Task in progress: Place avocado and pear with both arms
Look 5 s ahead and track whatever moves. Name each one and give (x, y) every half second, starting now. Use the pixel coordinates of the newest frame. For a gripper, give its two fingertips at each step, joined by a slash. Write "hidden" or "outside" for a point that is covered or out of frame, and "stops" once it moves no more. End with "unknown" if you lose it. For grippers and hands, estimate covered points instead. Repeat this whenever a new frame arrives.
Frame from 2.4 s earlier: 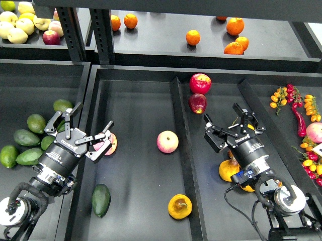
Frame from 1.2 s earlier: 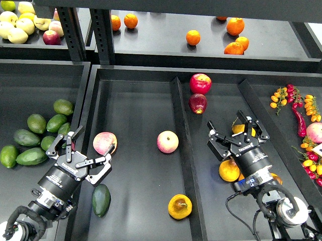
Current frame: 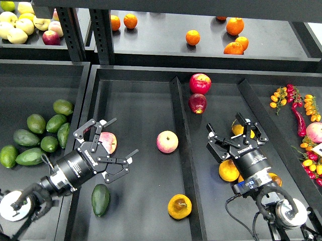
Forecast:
dark green avocado: (101, 200) (101, 200) (101, 200) (101, 200) (101, 200) (101, 200) (101, 200) (101, 200) (101, 200) (105, 200) (108, 195)
robot's left gripper: (119, 121)/(137, 150) (141, 127)/(133, 158) (147, 153)/(123, 171) (130, 198)/(100, 203) (121, 196)/(92, 200) (122, 191)/(94, 194) (112, 188)/(84, 192) (117, 191)/(90, 195) (113, 195)/(86, 199) (113, 199)/(98, 202) (111, 197)/(104, 199)
robot's right gripper: (234, 120)/(208, 129) (234, 123)/(209, 130) (233, 111)/(208, 119) (230, 104)/(205, 112) (229, 105)/(205, 113) (227, 104)/(202, 113) (227, 104)/(202, 112) (226, 104)/(201, 113) (226, 104)/(201, 113) (225, 104)/(200, 113) (225, 107)/(200, 116)

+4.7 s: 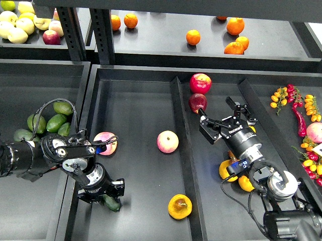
dark green avocado: (108, 200) (108, 188) (107, 173) (73, 151) (45, 167) (38, 173) (47, 173) (51, 171) stops
robot's left gripper: (112, 199)/(102, 201) (111, 197)/(108, 198) (117, 183)/(114, 184) (64, 143)/(61, 145) (43, 164)/(39, 167) (46, 170)/(29, 181) (51, 158)/(26, 174) (72, 102)/(60, 127) (89, 78)/(97, 110) (83, 105)/(109, 124) (73, 126)/(100, 143)
robot's right gripper: (225, 105)/(200, 114) (224, 108)/(199, 117) (223, 111)/(199, 120) (222, 112)/(198, 121) (221, 114)/(197, 123) (220, 115)/(196, 124) (218, 116)/(194, 126) (213, 123)/(189, 134) (201, 129)/(179, 144) (224, 152)/(205, 173) (223, 183)/(216, 211)

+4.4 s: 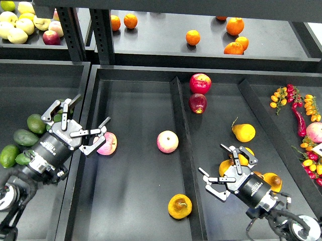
yellow pear: (180, 207) (180, 207) (180, 207) (180, 207) (180, 207) (183, 207) (185, 206) (185, 207) (187, 210) stops
robot's left gripper: (85, 98)/(111, 120) (73, 126)/(100, 143) (76, 130)/(102, 148) (78, 132)/(104, 150) (78, 133)/(105, 151) (79, 133)/(105, 151) (79, 135)/(105, 154) (79, 136)/(105, 154) (79, 137)/(105, 155) (83, 138)/(108, 157) (83, 139)/(108, 158)
robot's right gripper: (221, 149)/(201, 169) (224, 180)/(215, 207) (202, 191)/(199, 219) (186, 192)/(183, 218) (178, 199)/(176, 214) (176, 200)/(175, 207) (173, 184)/(170, 189) (188, 174)/(179, 199) (193, 178)/(185, 204) (193, 166)/(183, 191) (195, 172)/(185, 197)

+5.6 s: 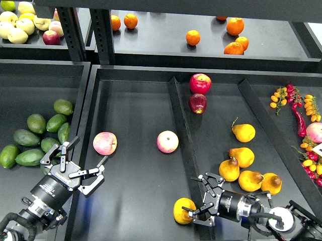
yellow pear: (185, 211) (184, 210) (183, 208) (183, 208) (183, 208) (183, 208) (182, 208) (181, 207) (182, 201) (198, 168) (226, 179)
robot's right gripper: (196, 180)/(187, 206) (194, 171)/(185, 196) (195, 186)/(188, 212) (195, 189)/(188, 215) (192, 191)/(185, 216) (189, 195)/(184, 215) (188, 198)/(184, 212) (184, 204)/(183, 209) (180, 192)/(179, 196) (216, 161)/(214, 165) (244, 188)/(241, 192)

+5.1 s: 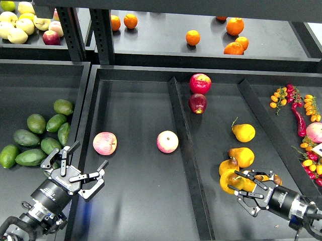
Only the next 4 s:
yellow pear: (232, 181) (230, 203) (227, 208) stops
robot's left gripper: (83, 145)/(108, 163) (83, 147)/(108, 165) (83, 147)/(108, 166) (83, 147)/(108, 166) (83, 147)/(108, 166) (83, 147)/(108, 165) (82, 148)/(107, 166) (80, 147)/(106, 165) (77, 128)/(104, 147)
robot's right gripper: (244, 193)/(242, 197) (231, 204)/(228, 209) (232, 203)/(226, 213) (240, 195)/(228, 218) (248, 171)/(235, 195) (231, 132)/(212, 150) (205, 133)/(183, 145) (205, 141)/(184, 153) (194, 126)/(171, 141)

